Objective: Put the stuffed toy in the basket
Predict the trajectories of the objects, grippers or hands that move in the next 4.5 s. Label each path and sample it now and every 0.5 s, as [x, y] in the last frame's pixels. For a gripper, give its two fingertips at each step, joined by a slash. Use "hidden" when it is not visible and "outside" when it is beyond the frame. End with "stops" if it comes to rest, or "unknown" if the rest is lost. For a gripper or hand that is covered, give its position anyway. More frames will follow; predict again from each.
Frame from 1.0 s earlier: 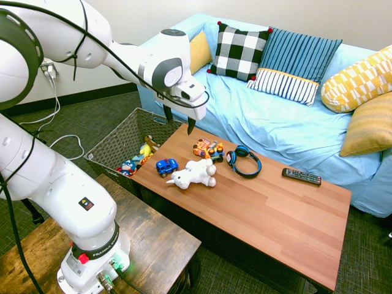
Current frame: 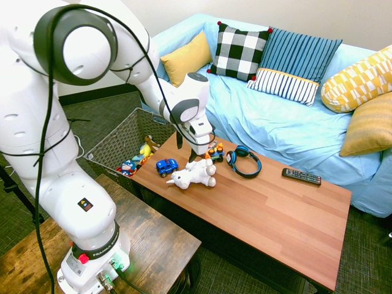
white stuffed unicorn: [195, 174] [194, 174] [194, 174] [193, 174] [192, 171] [192, 167] [174, 132] [148, 116] [137, 123] [139, 123]
gripper: [191, 161]/[181, 148] [194, 174]/[187, 161] [196, 181]/[189, 169] [196, 181]/[189, 169] [193, 176]/[189, 170] [192, 168]/[190, 166] [176, 130]/[174, 128] [146, 115]/[143, 114] [137, 125]/[134, 125] [141, 124]/[137, 123]

